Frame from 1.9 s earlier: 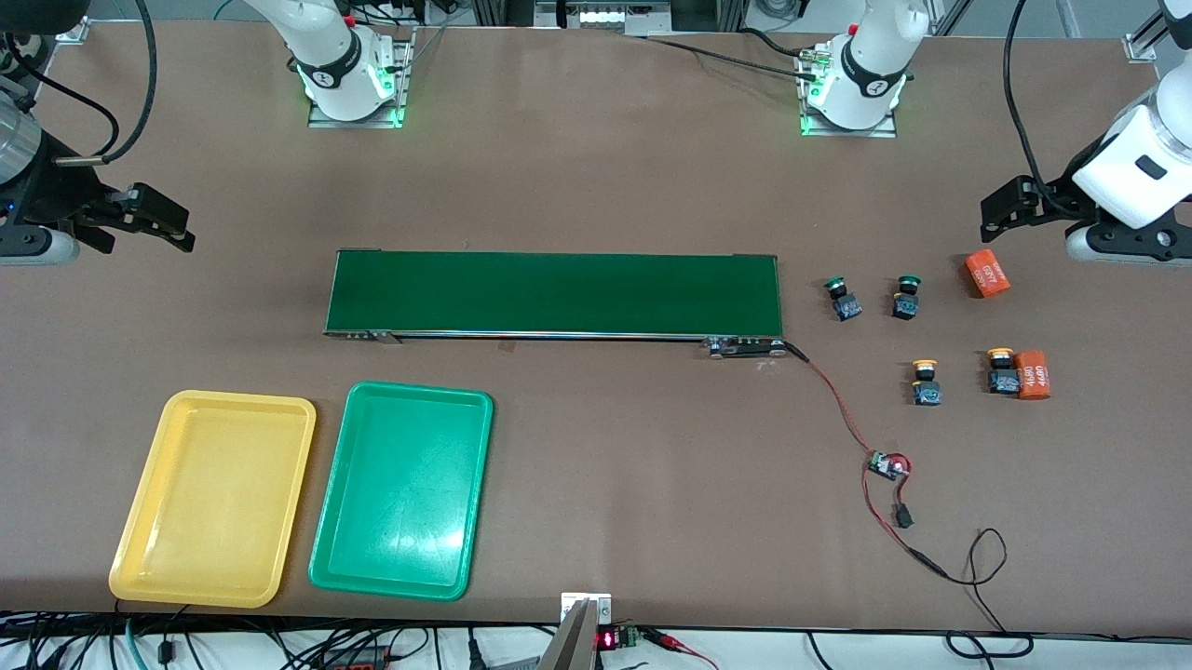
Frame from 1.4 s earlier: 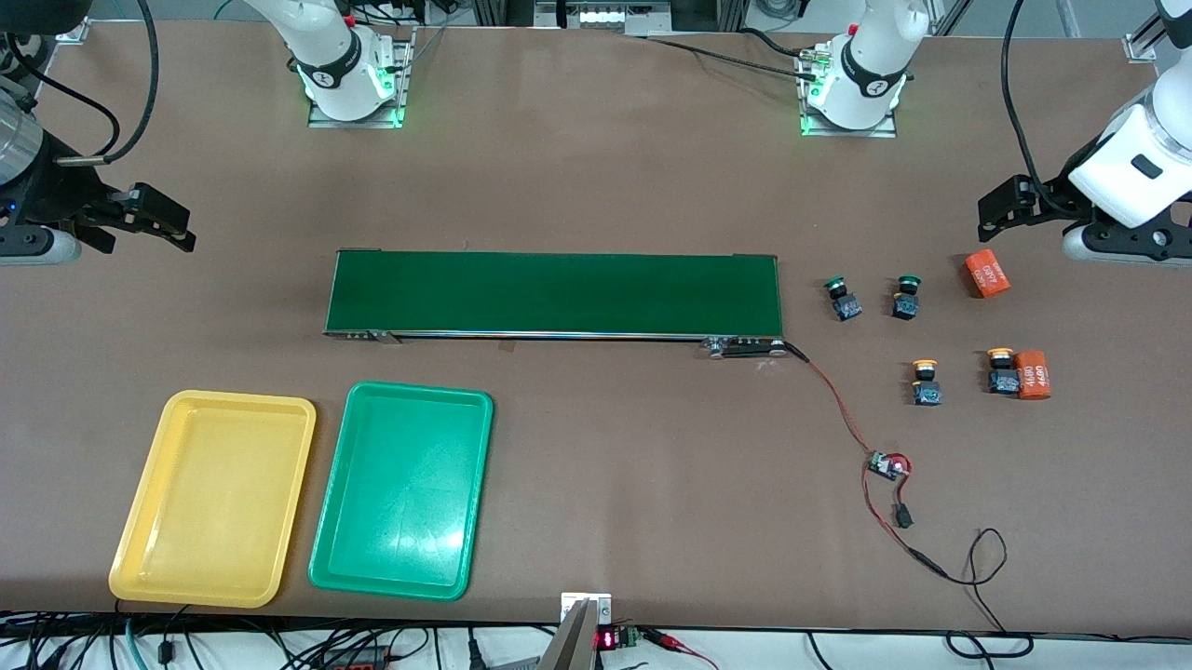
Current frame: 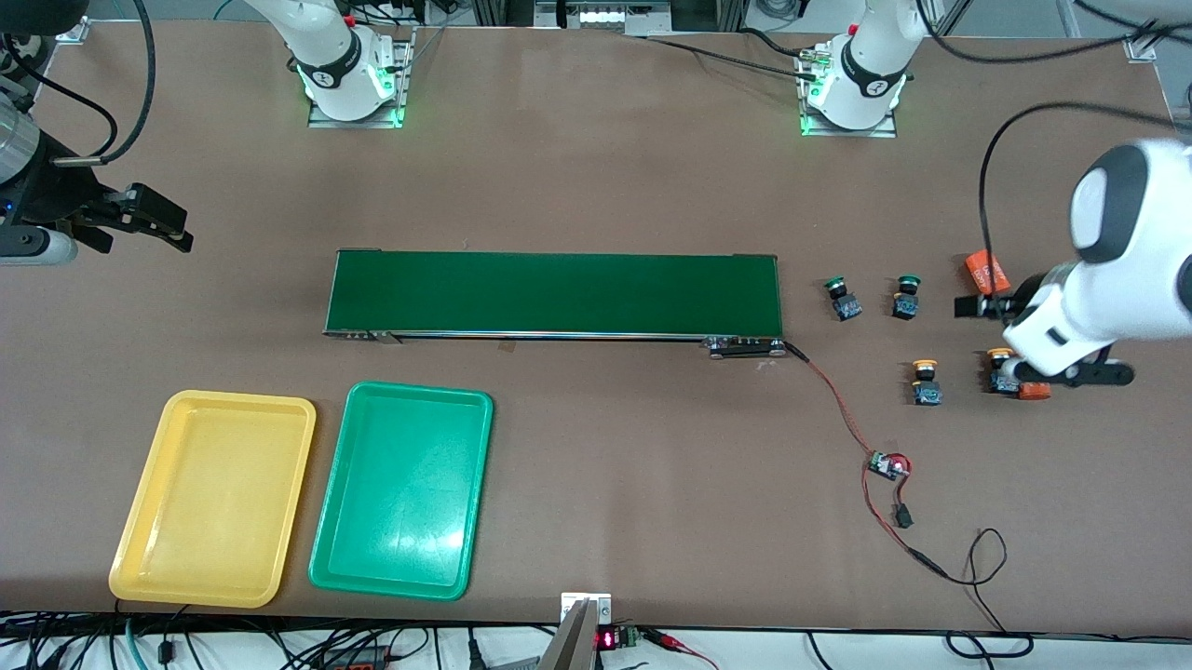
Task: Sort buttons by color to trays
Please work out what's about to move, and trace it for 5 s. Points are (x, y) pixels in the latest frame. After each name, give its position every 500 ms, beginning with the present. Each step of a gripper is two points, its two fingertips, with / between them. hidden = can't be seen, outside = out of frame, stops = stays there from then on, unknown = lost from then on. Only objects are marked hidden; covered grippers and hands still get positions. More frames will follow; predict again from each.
yellow push button: (926, 381) (926, 381) (925, 381) (921, 377) (916, 372) (856, 334) (777, 296) hidden hidden (703, 281) (693, 279)
robot's left gripper: (962, 312)/(1028, 312) (927, 374)/(984, 377) (923, 397)/(974, 402) (904, 392)/(946, 396) (909, 391)/(930, 393) (834, 340)/(855, 349) (767, 308)/(789, 314) (706, 288)/(727, 290) (708, 294)/(751, 295) (826, 328)/(886, 319) (954, 346)/(1013, 336)

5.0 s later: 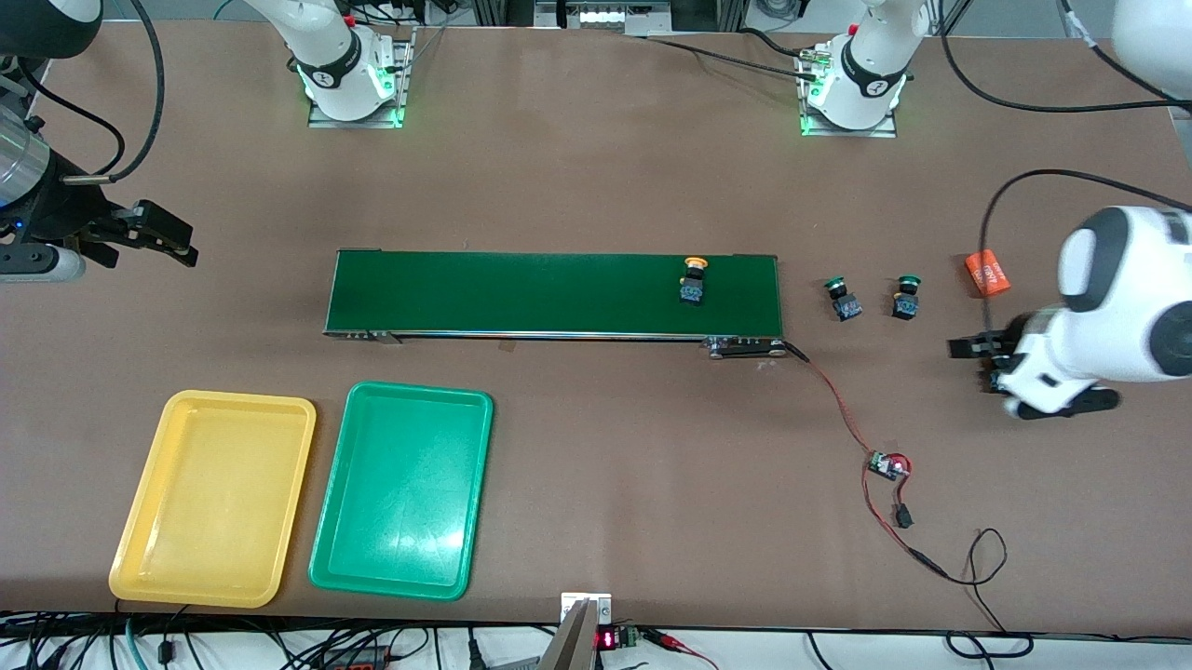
yellow push button: (693, 279) (681, 279) (672, 279) (662, 279) (651, 279) (641, 279) (629, 279) (618, 279) (608, 279) (598, 279) (586, 279)
orange cylinder: hidden (1032, 374) (1032, 374) (1033, 375) (1033, 376) (1032, 376) (1008, 357) (901, 338) hidden hidden hidden
robot's left gripper: (954, 346)/(1012, 336) (1044, 367)/(1098, 368) (1043, 379)/(1084, 383) (1032, 373)/(1065, 377) (1017, 372)/(1040, 375) (1020, 372)/(1039, 375) (995, 348)/(1017, 355) (896, 318)/(915, 335) (792, 286)/(800, 313) (734, 277)/(736, 305) (729, 273)/(730, 309)
robot's right gripper: (118, 261)/(191, 261) (115, 267)/(187, 267) (149, 268)/(220, 265) (165, 262)/(234, 259) (169, 252)/(237, 249) (159, 236)/(226, 235) (193, 165)/(253, 169) (282, 188)/(343, 192) (299, 223)/(357, 226) (351, 244)/(406, 245) (386, 253)/(440, 252)

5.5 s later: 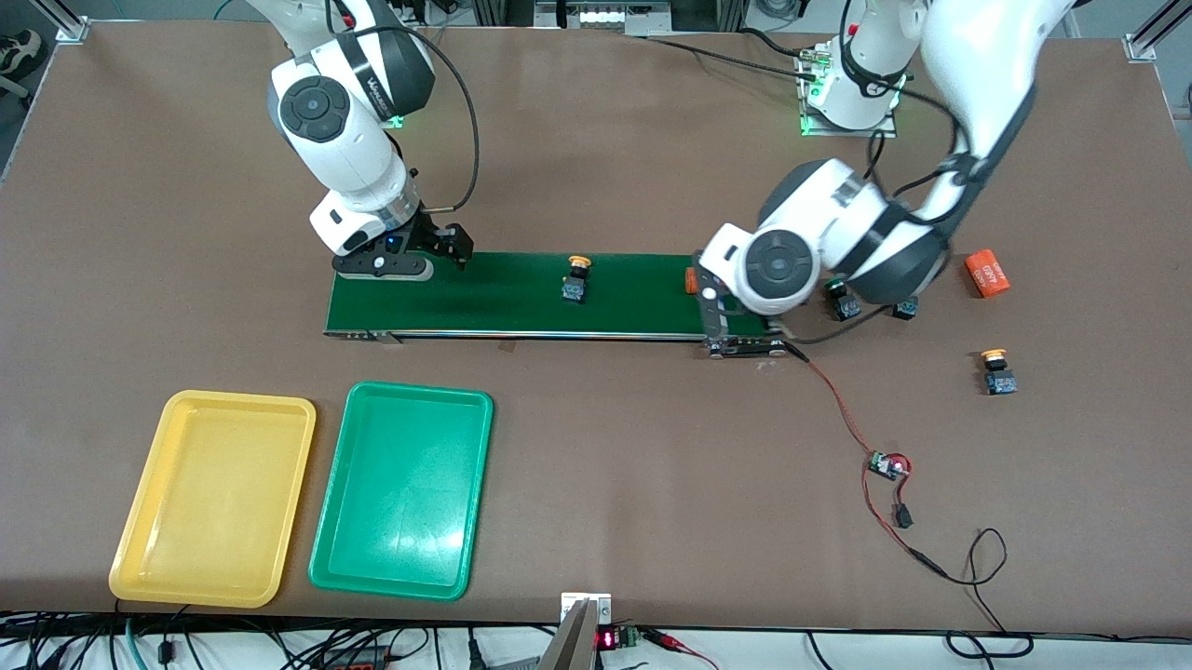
yellow push button: (575, 279) (564, 279) (554, 279) (543, 279) (532, 279) (522, 279) (513, 276) (505, 275) (487, 281) (458, 292) (395, 315)
yellow push button: (998, 372) (998, 372) (998, 372) (998, 372) (997, 372) (982, 366) (930, 336) (830, 313) (761, 300) (734, 292) (713, 287)
orange cylinder: (710, 281) (700, 284) (690, 293) (679, 294) (668, 290) (658, 290) (647, 290) (637, 290) (625, 290) (614, 290) (602, 290)
robot's left gripper: (756, 266)/(767, 319) (864, 319)/(910, 361) (984, 358)/(1044, 380) (990, 384)/(1045, 388) (977, 376)/(1023, 379) (972, 371)/(993, 373) (918, 334)/(940, 342) (826, 309)/(846, 319) (729, 293)/(749, 300) (710, 286)/(743, 293) (788, 304)/(846, 306)
robot's right gripper: (404, 265)/(458, 267) (423, 276)/(476, 277) (437, 274)/(489, 276) (441, 279)/(492, 281) (443, 285)/(495, 288) (449, 283)/(500, 285) (459, 279)/(509, 282) (459, 283)/(508, 287) (465, 290)/(505, 293) (464, 301)/(485, 304) (376, 337)/(401, 339)

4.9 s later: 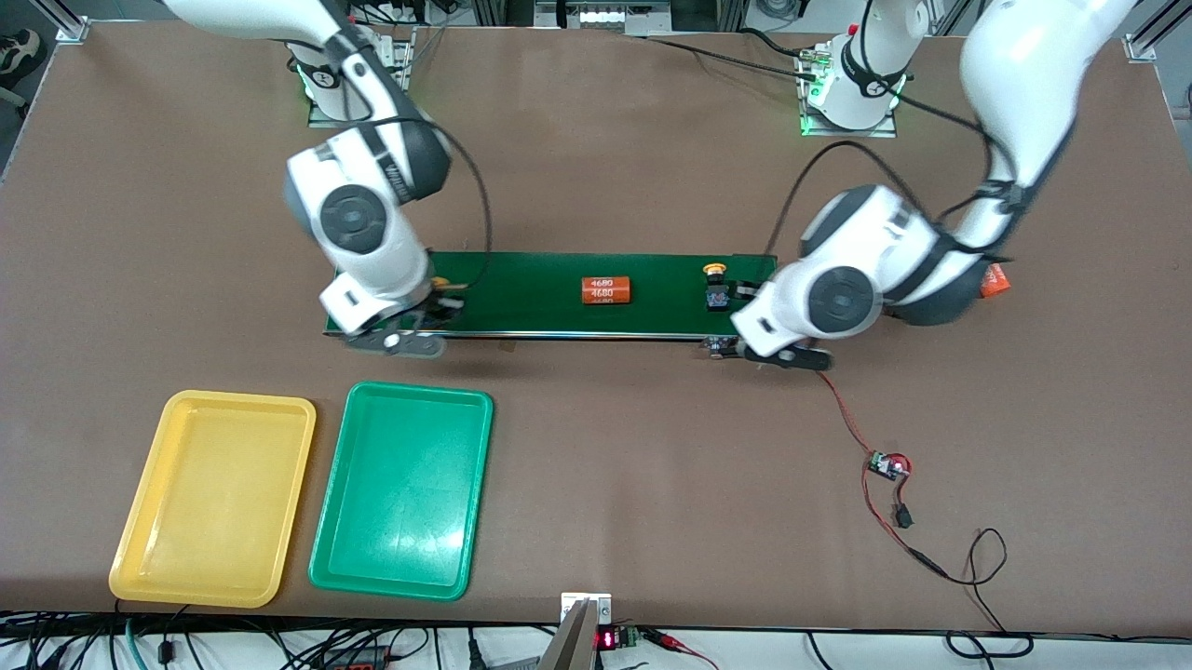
yellow push button: (438, 300) (283, 337) (228, 372) (223, 394) (222, 412) stops
yellow push button: (715, 287) (705, 287) (694, 287) (682, 287) (670, 287) (659, 287) (647, 287) (636, 285) (624, 285) (613, 285) (602, 285)
orange cylinder: (605, 290) (593, 290) (582, 290) (570, 290) (558, 290) (547, 289) (536, 289) (524, 289) (513, 289) (501, 289) (490, 289)
orange cylinder: (987, 272) (987, 272) (987, 272) (984, 271) (980, 270) (973, 270) (972, 268) (991, 275) hidden hidden (784, 289)
robot's left gripper: (743, 291)/(797, 298) (900, 329)/(957, 319) (933, 309)/(987, 295) (980, 283)/(1026, 269) (963, 282)/(1004, 272) (958, 281)/(989, 273) (958, 273)/(979, 268) (980, 277)/(1004, 274) (920, 275)/(948, 283) (846, 275)/(864, 297) (763, 260)/(771, 287)
robot's right gripper: (417, 320)/(440, 323) (266, 364)/(292, 362) (211, 388)/(235, 383) (216, 425)/(239, 421) (202, 435)/(226, 432) (207, 435)/(230, 432) (195, 436)/(240, 431) (192, 428)/(247, 420) (248, 363)/(308, 362) (302, 332)/(360, 332) (374, 331)/(431, 330)

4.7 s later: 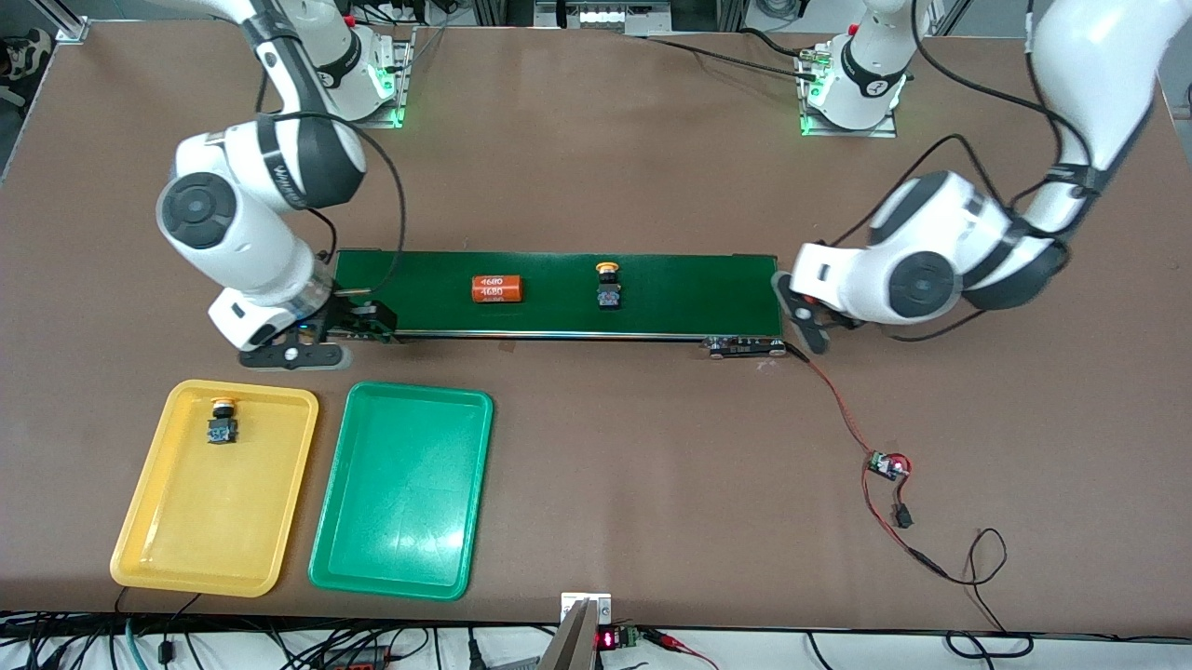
yellow push button: (607, 285) (598, 285) (586, 285) (575, 285) (565, 284) (556, 283) (550, 287) (483, 326) (379, 383) (275, 439) (249, 454)
orange cylinder: (495, 289) (486, 289) hidden hidden (453, 288) (442, 287) (432, 287) (422, 287) (411, 287) (400, 287) (390, 287)
orange cylinder: (825, 303) (754, 280) (748, 290) (739, 289) (729, 289) (719, 289) (708, 289) (697, 289) (687, 289) (676, 289) (665, 289)
robot's left gripper: (809, 273)/(822, 298) (748, 261)/(753, 288) (746, 276)/(749, 302) (743, 274)/(748, 313) (770, 259)/(795, 307) (776, 268)/(831, 293) (806, 305)/(868, 313) (853, 329)/(909, 322) (856, 301)/(904, 293) (840, 307)/(882, 293) (831, 313)/(867, 299)
robot's right gripper: (325, 339)/(384, 338) (402, 322)/(458, 323) (457, 305)/(511, 307) (496, 286)/(548, 290) (512, 280)/(564, 284) (523, 285)/(573, 289) (529, 299)/(561, 301) (486, 338)/(510, 341) (317, 405)/(343, 406) (252, 459)/(277, 458) (227, 468)/(252, 467)

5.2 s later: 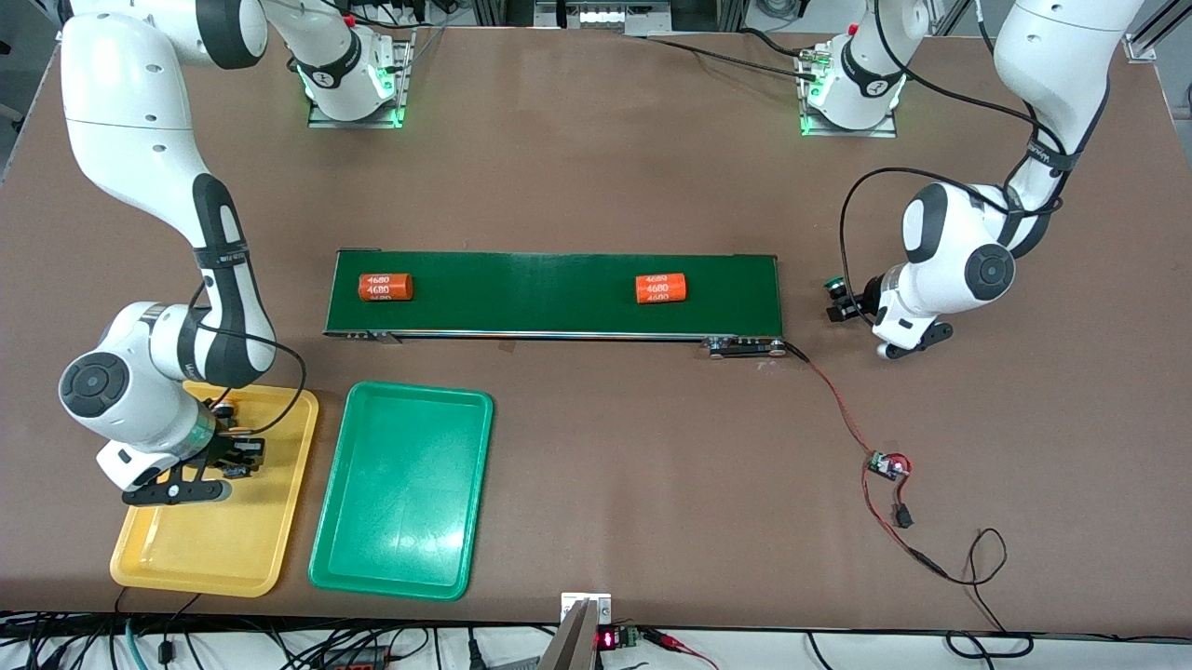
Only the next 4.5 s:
orange cylinder: (385, 287) (374, 287) (363, 287) (351, 287) (339, 290) (326, 300) (307, 300) (305, 285) stops
orange cylinder: (661, 289) (650, 289) (638, 289) (627, 288) (615, 287) (604, 287) (592, 287) (582, 287) (571, 287) (563, 287)
green push button: (842, 300) (840, 296) (811, 285) (758, 282) (731, 288) (721, 290) (710, 290) (700, 290) (688, 290) (680, 290)
robot's left gripper: (830, 314)/(859, 302) (836, 306)/(854, 300) (800, 298)/(820, 295) (739, 299)/(760, 299) (721, 301)/(764, 303) (822, 298)/(877, 295) (904, 302)/(955, 312) (886, 305)/(933, 317) (885, 299)/(919, 308) (904, 303)/(925, 308)
robot's right gripper: (228, 467)/(253, 466) (218, 470)/(268, 467) (207, 458)/(265, 454) (142, 405)/(209, 401) (99, 323)/(169, 320) (82, 282)/(152, 279) (107, 262)/(173, 257) (116, 261)/(186, 254) stops

